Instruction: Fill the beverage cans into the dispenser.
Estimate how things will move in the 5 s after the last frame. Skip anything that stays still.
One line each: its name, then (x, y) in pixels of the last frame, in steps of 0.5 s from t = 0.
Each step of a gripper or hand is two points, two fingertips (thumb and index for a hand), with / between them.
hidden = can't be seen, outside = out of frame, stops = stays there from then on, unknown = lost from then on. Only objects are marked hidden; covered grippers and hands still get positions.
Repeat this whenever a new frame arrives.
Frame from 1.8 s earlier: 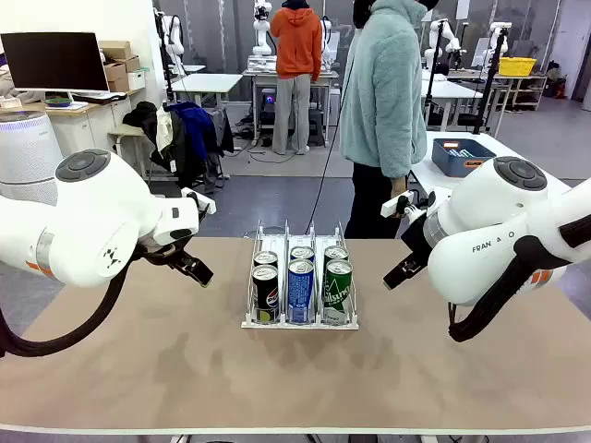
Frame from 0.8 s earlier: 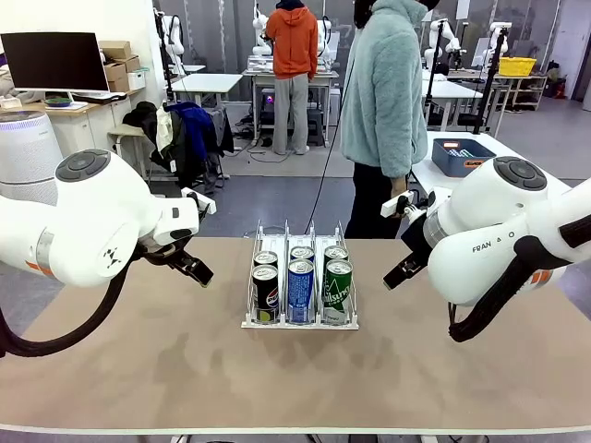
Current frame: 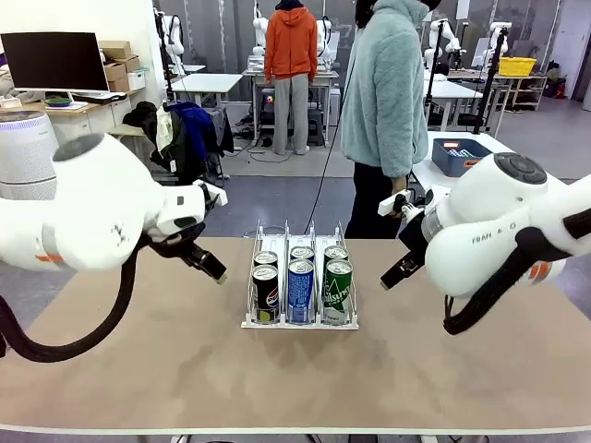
robot's left gripper: (221, 281)/(194, 263) (183, 221)/(170, 207) (150, 170)/(145, 159) (149, 164)/(144, 153) (150, 166)/(144, 154) (157, 148)/(149, 139) (156, 139)/(148, 130) (157, 140)/(149, 132) (157, 140)/(149, 132) (165, 118)/(155, 112) (171, 108)/(159, 102)
robot's right gripper: (413, 267)/(385, 286) (425, 230)/(406, 248) (448, 154)/(433, 166) (452, 141)/(438, 153) (450, 143)/(436, 155) (451, 124)/(436, 133) (455, 114)/(440, 122) (455, 114)/(440, 122) (456, 114)/(440, 122) (463, 94)/(447, 102) (467, 84)/(449, 93)

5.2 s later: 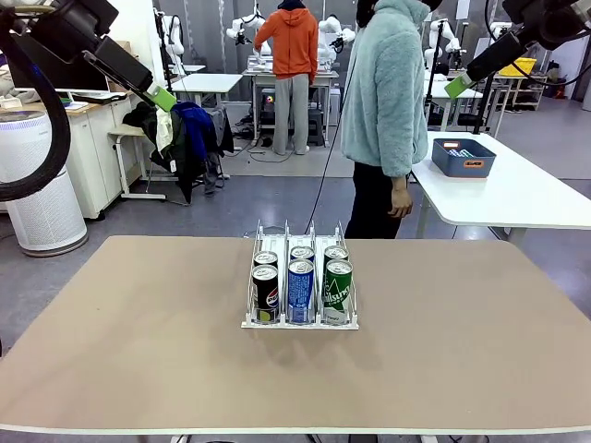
blue plastic bin with orange trim: (463, 157) (463, 157) (463, 157) (463, 157) (463, 157) (463, 157) (463, 157) (463, 153) (463, 147) (461, 137) (451, 118)
hand on the left: (410, 211)/(402, 217) (410, 211)/(402, 217) (410, 211)/(402, 217) (410, 211)/(402, 217) (410, 210)/(402, 216) (411, 207)/(403, 214) (412, 205)/(403, 212) (427, 188)/(420, 198) (452, 163)/(447, 174) (471, 136)/(466, 150) (459, 114)/(454, 128)
robot's left gripper: (171, 107)/(158, 101) (171, 107)/(159, 102) (171, 107)/(159, 102) (171, 99)/(158, 94) (169, 85)/(155, 80) stops
robot's right gripper: (467, 84)/(449, 93) (475, 67)/(457, 75) (481, 45)/(463, 52) stops

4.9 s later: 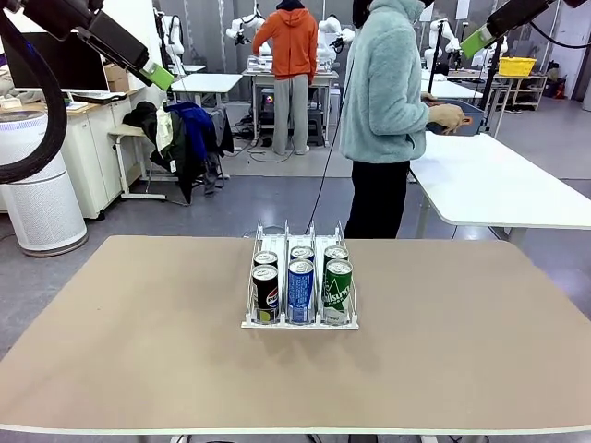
blue plastic bin with orange trim: (453, 117) (441, 119) (435, 122) (389, 141) (355, 146) (322, 150) (297, 154) (306, 153) (314, 152) stops
hand on the left: (463, 113)/(457, 127) (446, 114)/(441, 129) (419, 117)/(416, 133) (351, 130)/(348, 148) (313, 133)/(309, 150) (274, 136)/(270, 153) (248, 138)/(244, 154) (267, 138)/(270, 149) (286, 138)/(296, 143) (298, 141)/(308, 144) (304, 136)/(314, 140)
hand on the right: (431, 98)/(438, 102) (428, 100)/(434, 102) (432, 102)/(440, 105) (406, 121)/(415, 124) (384, 125)/(393, 131) (361, 129)/(370, 138) (344, 132)/(354, 144) (349, 130)/(362, 144) (354, 128)/(371, 144) stops

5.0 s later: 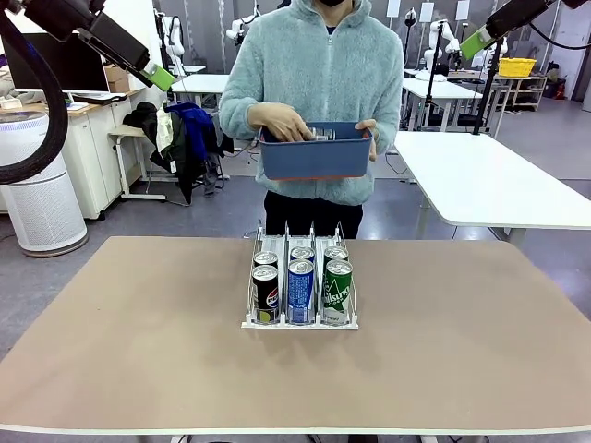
black Pepsi can with lime band: (311, 138) (295, 101) (206, 85) (199, 99) (193, 113) (188, 124) stops
hand on the left: (304, 136)/(314, 140) (294, 98)/(302, 105) (214, 85)/(191, 93) (213, 99)/(186, 108) (212, 113)/(181, 124) (212, 124)/(176, 135) stops
robot's left gripper: (169, 86)/(155, 81) (169, 86)/(155, 81) (169, 86)/(155, 81) (169, 86)/(155, 81) (169, 86)/(155, 81) (169, 86)/(155, 81) (169, 86)/(155, 81) (168, 86)/(154, 81) (151, 101)/(129, 85) (163, 113)/(140, 96) (173, 110)/(148, 93)

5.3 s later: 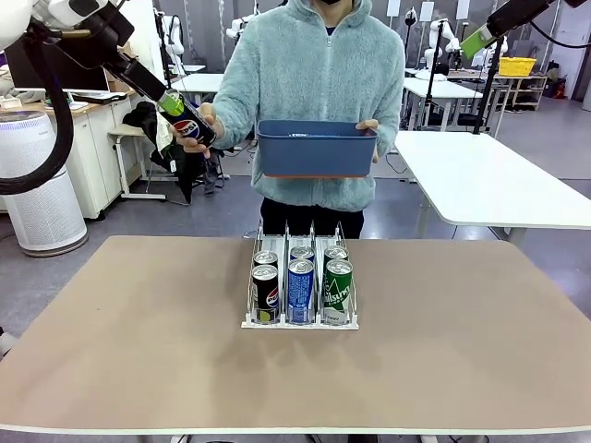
robot's left gripper: (172, 109)/(148, 92) (175, 115)/(151, 98) (180, 116)/(156, 100) (185, 118)/(162, 102) (187, 119)/(164, 104) (190, 121)/(167, 106) (186, 118)/(180, 114) (188, 118)/(174, 109) stops

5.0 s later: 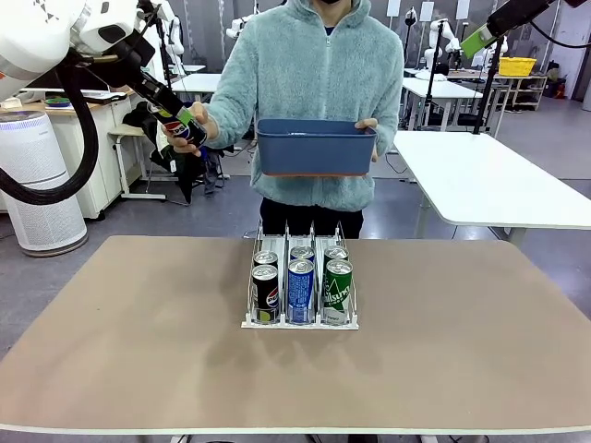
black Pepsi can with lime band: (178, 121) (178, 122) (178, 123) (180, 127) (192, 149) (216, 183) (233, 206) (244, 239) (255, 273) (260, 290) (261, 297)
hand on the left: (201, 119)/(168, 134) (205, 122)/(180, 147) (210, 126)/(195, 164) (258, 121)/(256, 150) (263, 123)/(262, 152) stops
hand on the right: (356, 125)/(373, 148) (352, 123)/(370, 146) (348, 122)/(366, 145) (358, 123)/(373, 147) (363, 122)/(375, 147) (367, 119)/(376, 146) stops
robot's left gripper: (188, 120)/(174, 110) (188, 120)/(174, 110) (188, 120)/(174, 110) (188, 120)/(174, 110) (201, 141)/(184, 132) (234, 195)/(219, 184) (244, 202)/(230, 192) (257, 216)/(239, 205) (276, 262)/(257, 247) (275, 295)/(257, 279) (276, 298)/(258, 281)

